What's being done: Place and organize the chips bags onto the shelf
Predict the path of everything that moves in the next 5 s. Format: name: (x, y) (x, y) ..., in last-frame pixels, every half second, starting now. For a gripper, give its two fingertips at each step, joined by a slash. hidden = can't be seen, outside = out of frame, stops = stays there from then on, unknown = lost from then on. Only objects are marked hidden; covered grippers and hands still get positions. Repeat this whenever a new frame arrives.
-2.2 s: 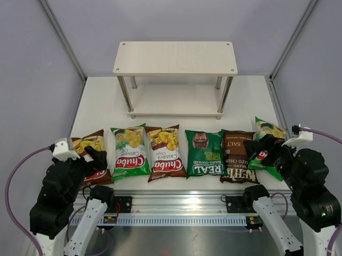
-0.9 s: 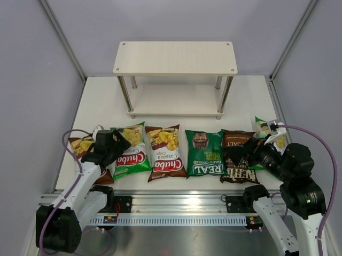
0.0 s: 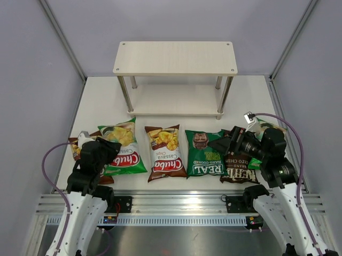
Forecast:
green Chuba cassava chips bag: (122, 148) (122, 132) (118, 122) (115, 122) (116, 123) (137, 91) (140, 55) (137, 47) (137, 48) (142, 46) (140, 48)
robot's left gripper: (116, 148)/(119, 144) (114, 135)/(116, 131) (111, 128)/(112, 124) (108, 129)/(108, 126) (100, 132)/(104, 124) (65, 137)/(79, 125) (75, 151)/(94, 141) (79, 151)/(99, 143) stops
robot's right gripper: (208, 143)/(216, 143) (173, 146)/(179, 146) (134, 157)/(141, 150) (124, 149)/(131, 143) (126, 149)/(132, 144) (140, 122)/(144, 120) (147, 65)/(151, 67) (135, 70)/(139, 72) (138, 59)/(142, 64) (142, 57)/(150, 64) (146, 63)/(149, 66)

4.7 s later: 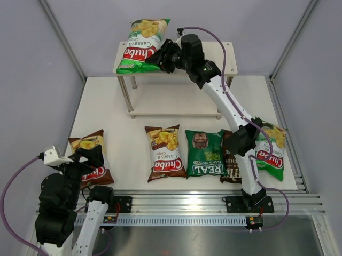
green Chuba cassava chips bag: (142, 46) (139, 49) (137, 50) stops
dark green REAL chips bag: (205, 153) (205, 153) (205, 153) (205, 153) (205, 153) (205, 153) (205, 153) (205, 153) (203, 153) (196, 150) (194, 139)
robot's left gripper: (80, 152)/(99, 144) (80, 152)/(99, 144) (80, 152)/(99, 145) (80, 152)/(99, 145) (83, 151)/(103, 144) (131, 147)/(144, 144) (177, 147)/(193, 147) (185, 152)/(200, 151) (194, 154)/(199, 153) (191, 148)/(193, 147) (188, 139)/(189, 139)
robot's right gripper: (146, 61)/(152, 65) (144, 64)/(147, 66) (140, 64)/(144, 68) (139, 62)/(149, 70) (151, 66)/(165, 74) (208, 101)/(226, 103) (233, 140)/(251, 142) (239, 146)/(256, 148) (233, 149)/(250, 150) (230, 150)/(246, 151) (224, 153)/(234, 154)

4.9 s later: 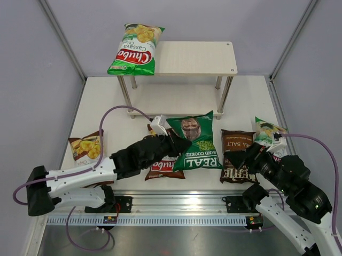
dark green REAL chips bag: (194, 142) (191, 124) (188, 115) (196, 114) (199, 89) (192, 64) (185, 54) (182, 52) (180, 50) stops
robot's left gripper: (189, 142)/(190, 141) (182, 124)/(183, 125) (182, 120)/(182, 120) (175, 118)/(183, 119) (128, 124)/(144, 121) (103, 137)/(126, 135) (99, 136)/(122, 133) stops
robot's right gripper: (225, 152)/(238, 154) (214, 151)/(217, 149) (202, 135)/(203, 131) (204, 132)/(205, 130) (204, 109)/(206, 108) (198, 65)/(201, 66) (189, 61)/(191, 64) (187, 63)/(189, 67) (184, 59)/(186, 64) (182, 54)/(188, 64) (191, 57)/(202, 68)

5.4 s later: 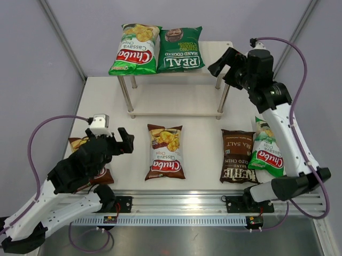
green Chuba cassava chips bag: (268, 148) (268, 148) (268, 148) (268, 148) (267, 147) (266, 147) (265, 134) (256, 129) (250, 127) (248, 124) (244, 122)
robot's left gripper: (112, 136)/(133, 136) (168, 145)/(185, 150) (157, 151)/(174, 158) (138, 154)/(155, 164) (137, 154)/(154, 164) (140, 152)/(157, 161) (157, 146)/(172, 155) (189, 140)/(204, 152) (217, 139)/(230, 154) (224, 144)/(238, 161) (226, 136)/(243, 150)
robot's right gripper: (210, 68)/(226, 76) (254, 113)/(276, 122) (277, 117)/(288, 134) (278, 122)/(287, 138) (274, 131)/(276, 138) (274, 131)/(274, 133) (274, 116)/(275, 117) (264, 111)/(264, 111) (260, 109)/(260, 109) (261, 106)/(261, 106) (256, 105)/(256, 105)

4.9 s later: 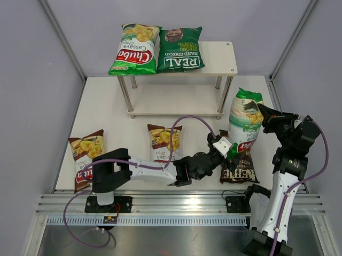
green Chuba cassava chips bag: (245, 123) (239, 121) (221, 116) (196, 88) (200, 75) (225, 80) (232, 81) (235, 72) (236, 52) (225, 49) (220, 47)
robot's left gripper: (226, 138)/(243, 153) (231, 138)/(237, 143) (218, 143)/(221, 146) (199, 116)/(202, 118) (201, 103)/(203, 105) (225, 107)/(226, 108) (223, 108)/(230, 111) (176, 99)/(192, 101) (133, 131)/(150, 138) (121, 144)/(139, 153) (122, 142)/(140, 152)
robot's right gripper: (259, 105)/(259, 105) (255, 106)/(255, 106) (256, 95)/(251, 110) (237, 112)/(238, 112) (243, 113)/(237, 110) (245, 104)/(240, 105) (243, 101)/(243, 102) (245, 87)/(245, 89) (246, 60)/(246, 64) (232, 55)/(233, 60) (227, 54)/(228, 58)

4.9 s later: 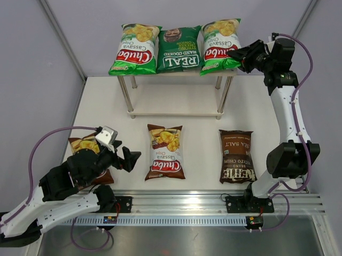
green Chuba cassava chips bag: (221, 47) (218, 46) (213, 46) stops
brown Chuba cassava chips bag: (165, 153) (165, 153) (165, 153) (165, 153) (165, 153) (165, 153) (165, 153) (162, 151) (154, 147) (159, 134) (169, 132)
robot's left gripper: (122, 142)/(140, 152) (121, 142)/(140, 152) (121, 142)/(139, 152) (119, 142)/(137, 152) (114, 142)/(133, 148) (135, 152)/(153, 154) (149, 153)/(163, 152) (156, 155)/(162, 154) (150, 151)/(153, 150) (154, 139)/(156, 137) (165, 137)/(167, 136)
robot's right gripper: (227, 54)/(229, 58) (225, 54)/(226, 58) (220, 54)/(221, 58) (222, 52)/(228, 65) (232, 56)/(245, 68) (220, 118)/(228, 120) (216, 148)/(220, 145) (213, 149)/(216, 149) (211, 151)/(214, 154) (191, 157)/(195, 159) (175, 155)/(182, 155)

